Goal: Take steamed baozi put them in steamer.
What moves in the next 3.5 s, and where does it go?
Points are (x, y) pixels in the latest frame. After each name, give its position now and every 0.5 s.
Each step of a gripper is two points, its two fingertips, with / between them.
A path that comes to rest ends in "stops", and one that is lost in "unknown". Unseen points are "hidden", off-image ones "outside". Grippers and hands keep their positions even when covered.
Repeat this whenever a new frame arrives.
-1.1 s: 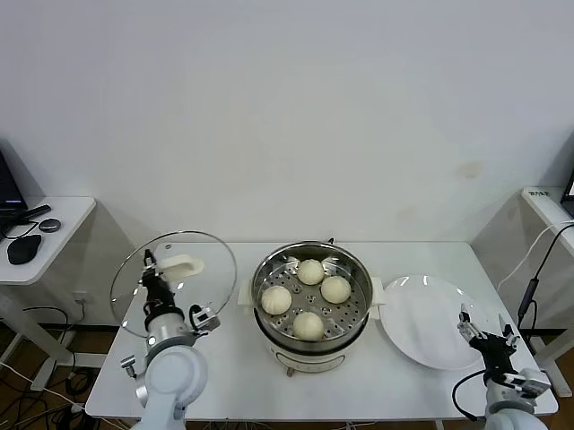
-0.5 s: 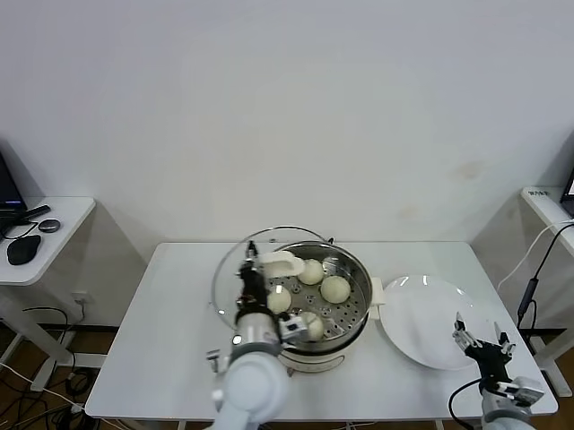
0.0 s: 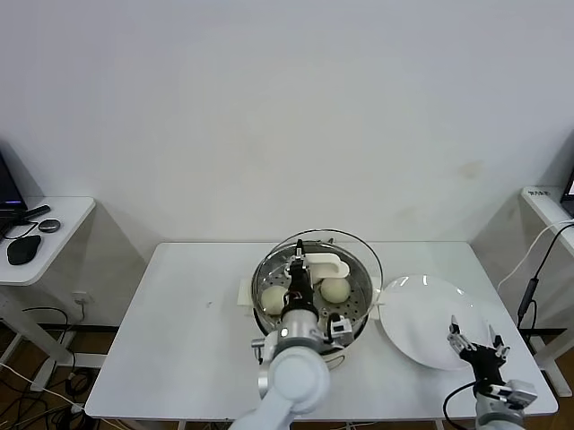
robot's left gripper: (302, 238)/(304, 242) (304, 246)/(304, 249) (301, 248)/(301, 252) (303, 252)/(304, 260) (303, 258)/(310, 283) (253, 252)/(277, 280) (191, 290)/(232, 306) (168, 337)/(209, 342)
robot's right gripper: (487, 323)/(451, 313) (484, 322)/(449, 312) (480, 322)/(445, 312) (480, 323)/(445, 313) (478, 324)/(443, 314) (459, 321)/(423, 317) (439, 333)/(403, 333) (438, 345)/(401, 347)

